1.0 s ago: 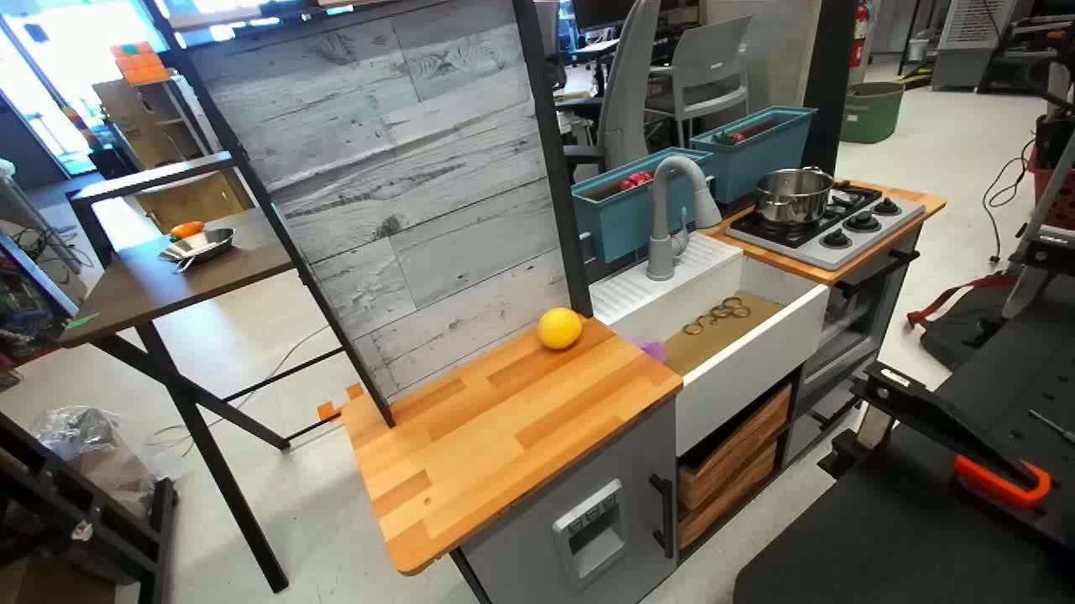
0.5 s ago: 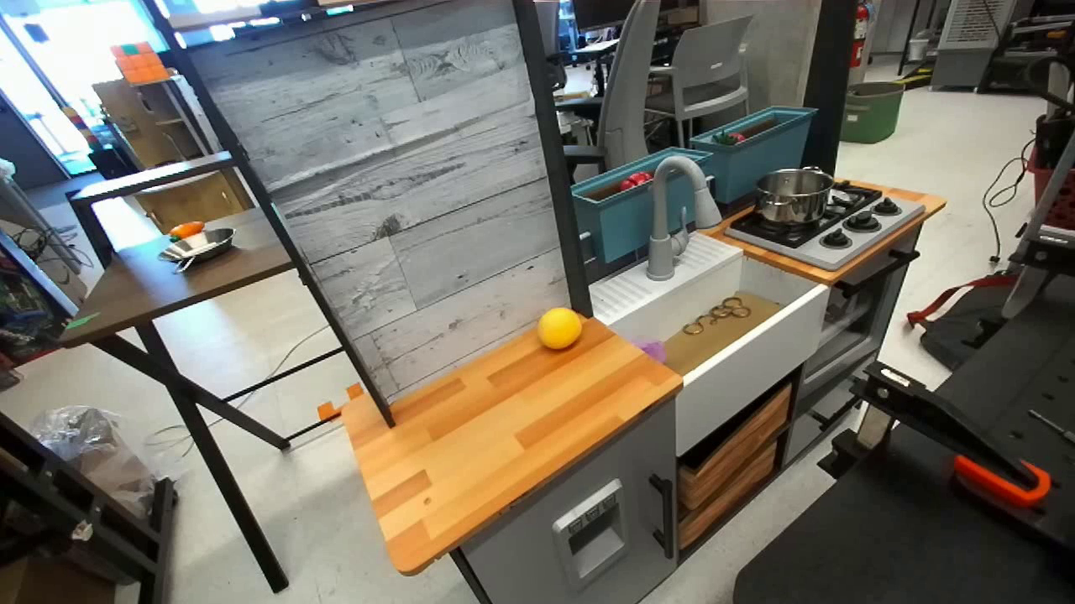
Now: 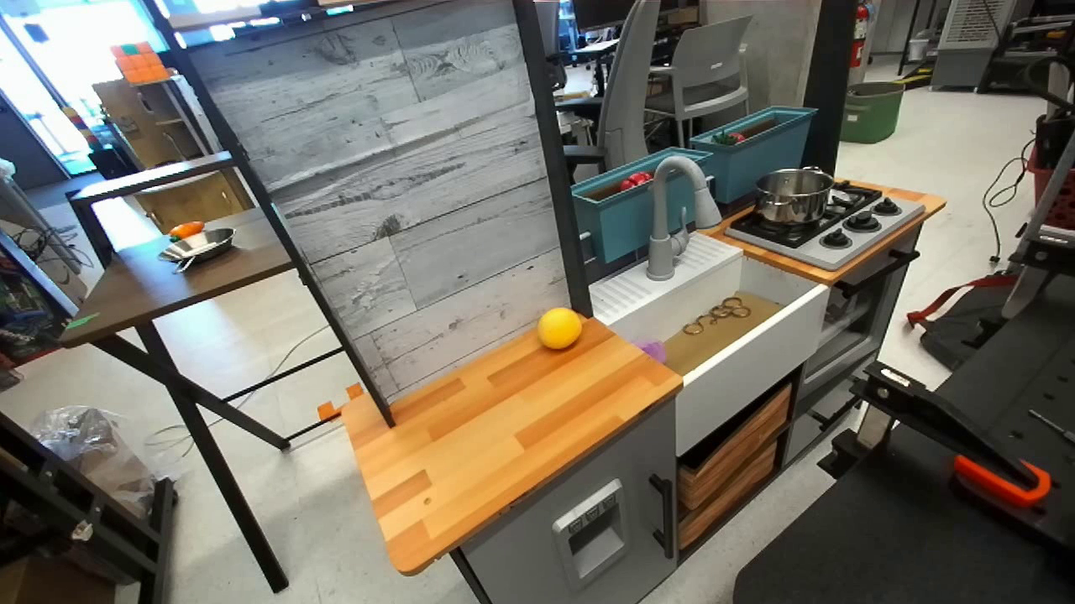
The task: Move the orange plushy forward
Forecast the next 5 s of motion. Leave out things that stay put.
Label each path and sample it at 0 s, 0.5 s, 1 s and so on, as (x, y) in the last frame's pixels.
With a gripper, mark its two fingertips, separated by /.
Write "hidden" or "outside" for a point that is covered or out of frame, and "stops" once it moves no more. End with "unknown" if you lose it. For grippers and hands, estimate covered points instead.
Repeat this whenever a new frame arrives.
gripper: outside outside (874, 158)/(784, 182) (765, 150)/(691, 170) (660, 253)/(593, 263) (617, 324)/(556, 323) (590, 329)/(533, 325) (583, 319)/(528, 316) (571, 317)/(544, 316) (573, 312)/(559, 312) (587, 320)/(571, 321)

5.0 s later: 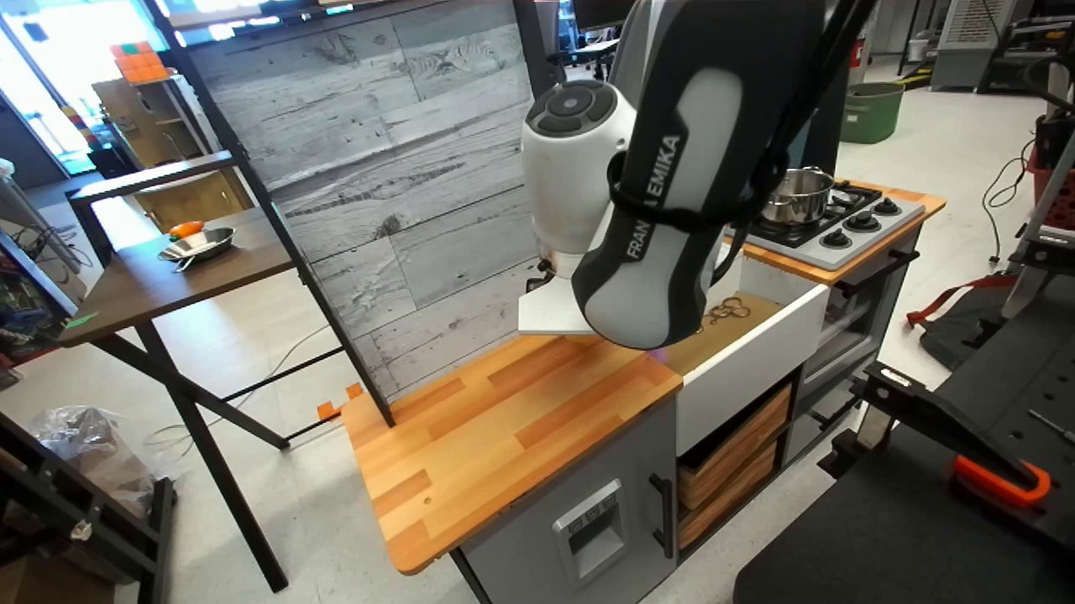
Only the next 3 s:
orange round plushy: hidden (625, 350) (652, 372) (639, 380) (625, 374) stops
gripper: (587, 320)/(571, 321) (633, 346)/(615, 346) (660, 369)/(641, 369) (653, 379)/(635, 378) (631, 366)/(614, 366) (642, 366)/(593, 366) (640, 331)/(568, 336)

